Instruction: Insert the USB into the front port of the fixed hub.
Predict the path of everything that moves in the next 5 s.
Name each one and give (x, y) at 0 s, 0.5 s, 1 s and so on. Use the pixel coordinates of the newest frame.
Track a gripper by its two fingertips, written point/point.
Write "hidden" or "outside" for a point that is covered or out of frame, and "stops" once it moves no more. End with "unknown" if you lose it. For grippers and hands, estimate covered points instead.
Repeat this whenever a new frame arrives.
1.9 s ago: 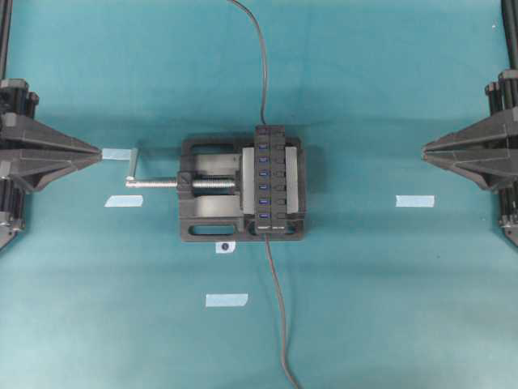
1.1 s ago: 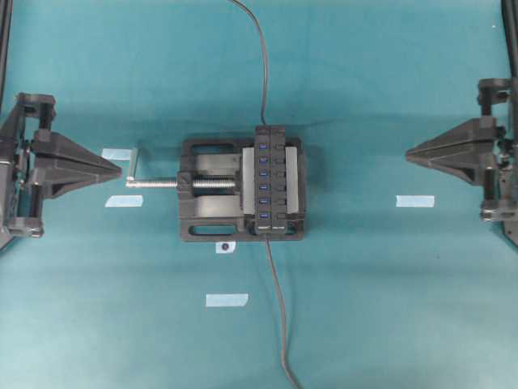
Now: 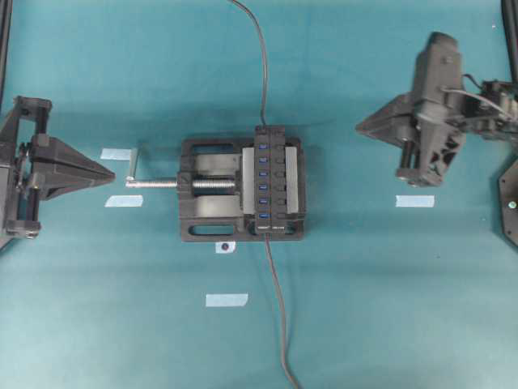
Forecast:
left gripper: (115, 174)/(115, 178) (113, 174)/(113, 178) (112, 174)/(112, 178) (112, 174)/(112, 178) (112, 173)/(112, 177) (110, 172)/(110, 176) (109, 171)/(109, 176) (109, 171)/(109, 176) (107, 170)/(107, 175) (105, 169)/(105, 174) (102, 168)/(102, 173)
right gripper: (355, 126)/(355, 130) (321, 125)/(321, 129) (293, 124)/(293, 127) (281, 125)/(281, 128) (275, 124)/(275, 128) (273, 115)/(272, 137) (270, 107)/(267, 147) (263, 108)/(259, 145) (260, 115)/(258, 141) (257, 122)/(256, 136) (254, 129)/(253, 136)

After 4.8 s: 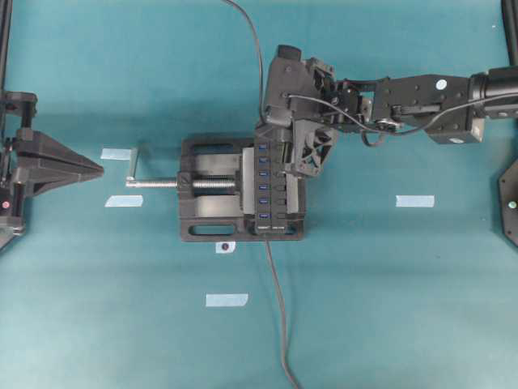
black USB plug with cable: (261, 130) (258, 134) (254, 138) (255, 156) (256, 173) (257, 191) (258, 200) (257, 208) stops
right gripper: (256, 126)/(255, 134) (251, 132)/(251, 139) (247, 137)/(246, 143) (247, 156)/(247, 163) (249, 173)/(249, 179) (250, 191)/(251, 197) (250, 200)/(251, 206) (250, 207)/(250, 213) (254, 207)/(254, 213) stops

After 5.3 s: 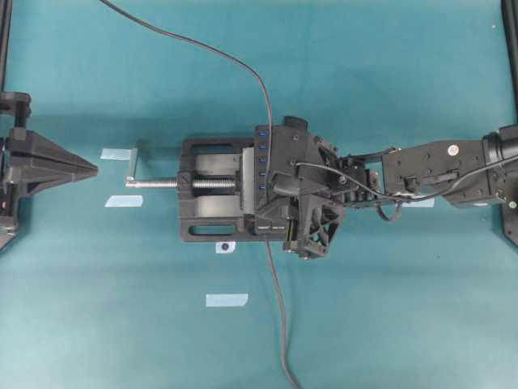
right gripper: (255, 211)/(255, 217) (253, 211)/(253, 217) (253, 211)/(253, 217) (253, 211)/(253, 217) (258, 210)/(258, 222) (264, 203)/(262, 233) (270, 190)/(266, 230) (286, 183)/(280, 222) (304, 176)/(297, 213) (311, 175)/(304, 212) (312, 176)/(305, 213)

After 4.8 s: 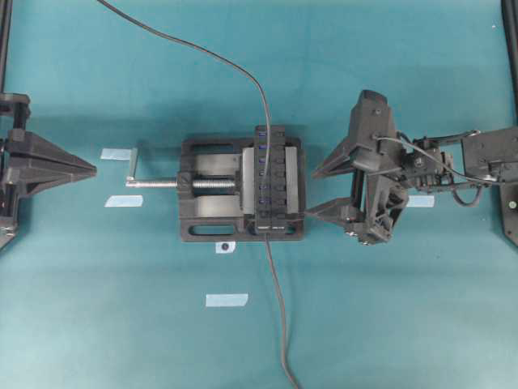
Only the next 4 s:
right gripper: (312, 175)/(304, 212) (312, 177)/(306, 213) (312, 177)/(306, 213) (312, 176)/(305, 213) (311, 176)/(304, 213) (311, 176)/(303, 213) (307, 176)/(300, 213) (304, 179)/(298, 216) (303, 184)/(296, 220)

